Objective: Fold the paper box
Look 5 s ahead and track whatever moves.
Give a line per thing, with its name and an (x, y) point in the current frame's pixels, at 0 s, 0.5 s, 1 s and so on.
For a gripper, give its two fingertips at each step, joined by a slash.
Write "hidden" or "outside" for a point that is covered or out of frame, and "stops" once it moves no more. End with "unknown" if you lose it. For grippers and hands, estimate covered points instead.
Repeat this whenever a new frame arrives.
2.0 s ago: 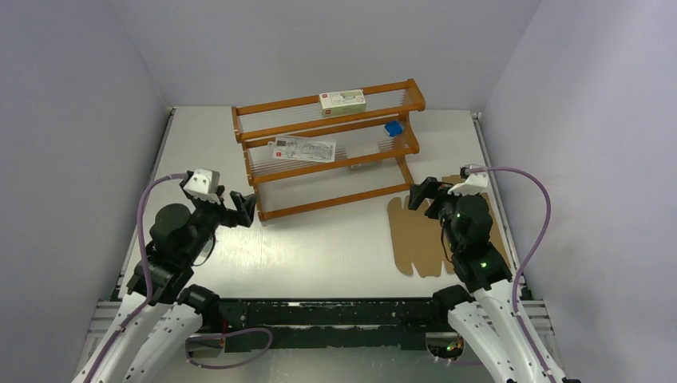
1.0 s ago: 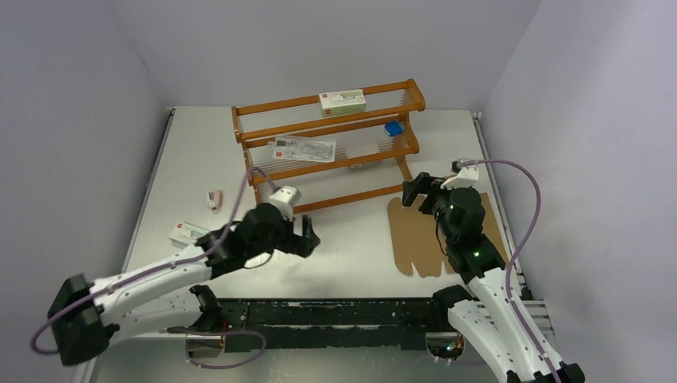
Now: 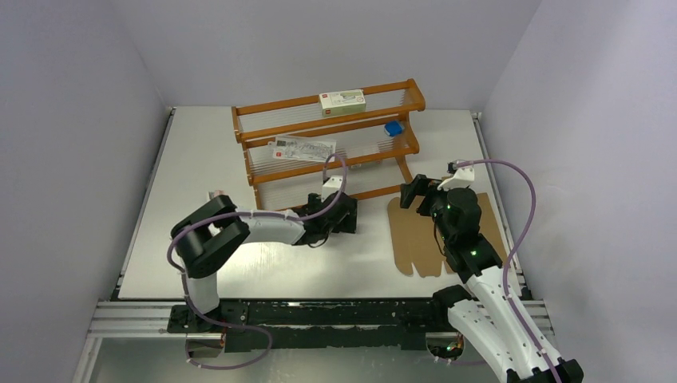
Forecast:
brown cardboard box blank: (449, 233) (449, 233) (449, 233) (449, 233) (449, 233) (449, 233) (449, 233) (427, 231) (389, 227) (355, 224) (354, 226)
wooden shelf rack: (328, 148) (329, 126) (333, 109) (337, 99) stops
green and white carton: (343, 103) (342, 86) (346, 66) (350, 55) stops
flat clear plastic packet: (304, 149) (304, 127) (309, 103) (313, 95) stops
small blue block: (394, 128) (394, 119) (396, 107) (398, 93) stops
small white carton: (364, 161) (365, 148) (367, 133) (369, 123) stops
robot's left gripper: (326, 216)/(353, 220) (323, 186)/(349, 188) (336, 166)/(361, 167) (343, 160)/(367, 162) (321, 166)/(347, 169) (271, 157)/(300, 164) (260, 166)/(289, 174) (259, 166)/(288, 173) (255, 165)/(284, 171) (252, 165)/(281, 170) (256, 169)/(285, 174)
robot's right gripper: (403, 184)/(433, 188) (402, 185)/(432, 189) (400, 186)/(430, 190) (398, 189)/(427, 193) (389, 202)/(418, 206) (380, 196)/(407, 199) (377, 195)/(404, 199) (355, 203)/(380, 205) (292, 231)/(316, 225) (284, 232)/(309, 221) (369, 188)/(396, 192)

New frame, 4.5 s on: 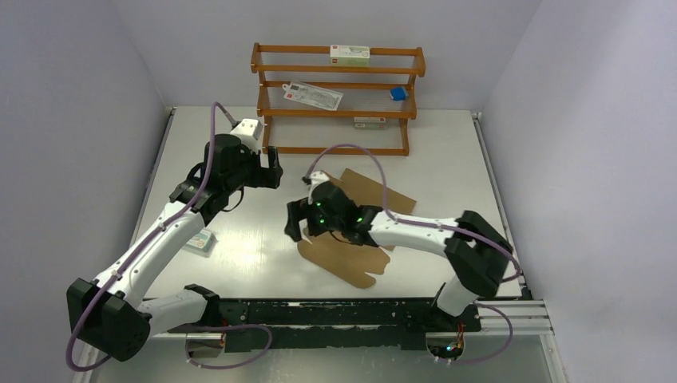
brown cardboard box blank: (355, 224) (354, 227) (352, 229) (351, 233) (349, 242) (349, 242) (349, 243) (348, 246) (356, 246) (349, 235) (340, 223)
robot's left gripper: (252, 165)/(281, 170) (257, 169)/(285, 174) (260, 172)/(287, 177) (259, 176)/(287, 180) (268, 190)/(293, 192) (280, 197)/(302, 195) (288, 207)/(304, 203) (296, 205)/(305, 203) (307, 208)/(309, 208) (312, 188)/(312, 188) (308, 175)/(308, 175)
robot's right gripper: (287, 229)/(312, 219) (371, 188)/(398, 193) (374, 196)/(400, 200) (353, 194)/(376, 193) (352, 188)/(375, 186) (366, 184)/(385, 186) (365, 188)/(377, 190) (367, 191)/(372, 192) (369, 191)/(371, 192) (369, 180)/(369, 180) (362, 172)/(363, 172)

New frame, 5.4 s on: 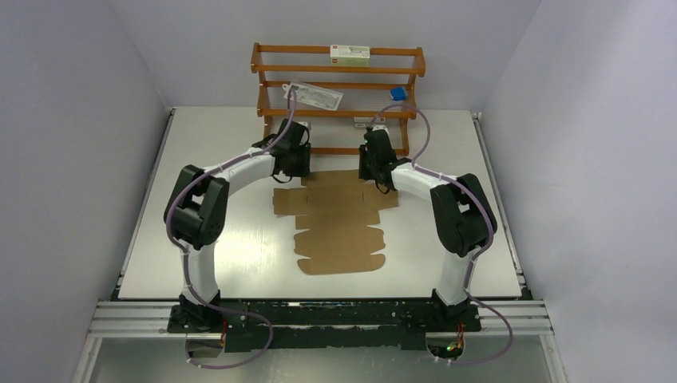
robot's left gripper: (304, 174)/(311, 175) (283, 187)/(301, 186) (279, 223)/(296, 219) (288, 225)/(302, 220) (294, 225)/(307, 221) (297, 226)/(309, 223) (302, 223)/(314, 221) (294, 223)/(310, 220) (297, 222)/(312, 219) (298, 222)/(310, 220) (305, 223)/(314, 221)
robot's right gripper: (360, 171)/(366, 171) (371, 181)/(384, 182) (376, 204)/(388, 207) (374, 209)/(385, 213) (370, 210)/(379, 213) (369, 213)/(376, 215) stops

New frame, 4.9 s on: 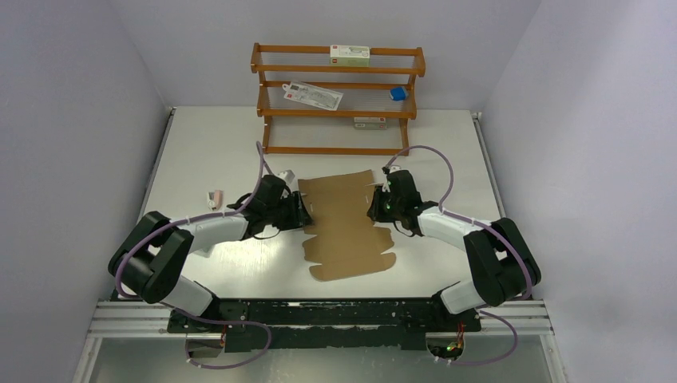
robot's left gripper: (304, 224)/(314, 222) (312, 220)/(321, 219) (317, 222)/(328, 221) (293, 202)/(311, 200) (262, 199)/(281, 192) (273, 207)/(287, 201) (283, 209)/(288, 207) (296, 201)/(298, 201) (304, 194)/(307, 194) (302, 198)/(306, 198) (298, 198)/(303, 199)
robot's right gripper: (368, 213)/(373, 213) (368, 213)/(373, 213) (368, 213)/(373, 213) (376, 199)/(391, 200) (401, 182)/(415, 189) (396, 190)/(402, 194) (393, 193)/(396, 194) (384, 193)/(387, 193) (379, 188)/(380, 188) (377, 190)/(379, 189) (375, 193)/(379, 192)

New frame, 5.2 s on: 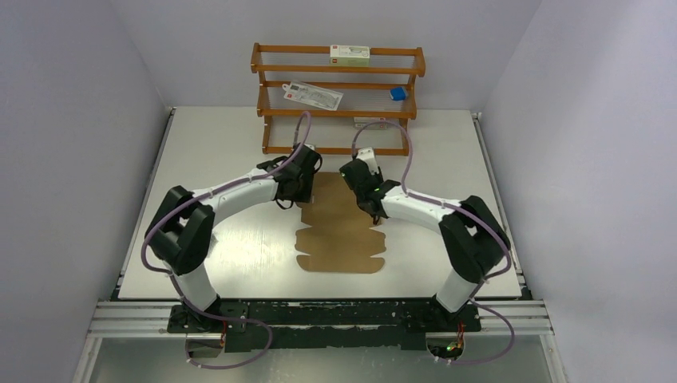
brown cardboard box blank: (341, 220) (341, 220) (341, 220) (341, 220) (341, 220) (340, 223) (339, 231) (336, 236) stops
robot's left gripper: (294, 195)/(305, 197) (270, 193)/(292, 192) (271, 177)/(292, 175) (267, 180)/(287, 180) (267, 182)/(286, 182) (267, 182)/(286, 183) (266, 183)/(286, 183) (264, 187)/(284, 187) stops
robot's right gripper: (370, 194)/(380, 192) (374, 189)/(399, 188) (360, 179)/(385, 175) (341, 175)/(356, 161) (338, 183)/(346, 169) (339, 186)/(343, 176) (342, 185)/(342, 184) (340, 190)/(342, 184) (340, 194)/(342, 185) (339, 198)/(340, 195) (342, 196)/(342, 196)

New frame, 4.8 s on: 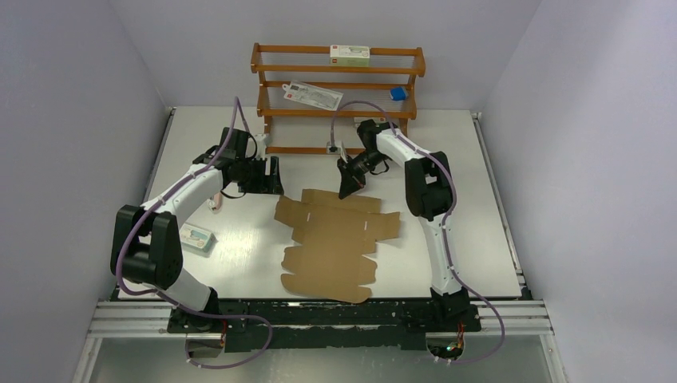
brown cardboard box blank: (333, 242) (340, 234) (337, 230) (334, 225) (334, 226) (334, 229) (335, 232) (337, 231) (340, 232) stops
robot's left gripper: (263, 191)/(283, 192) (263, 187)/(282, 187) (261, 187)/(279, 185) (264, 183)/(281, 182) (266, 183)/(281, 185) (271, 186)/(282, 189) (276, 193)/(285, 196) (290, 199)/(291, 200) (299, 205)/(299, 206) (303, 217)/(304, 218) (302, 221)/(303, 221)

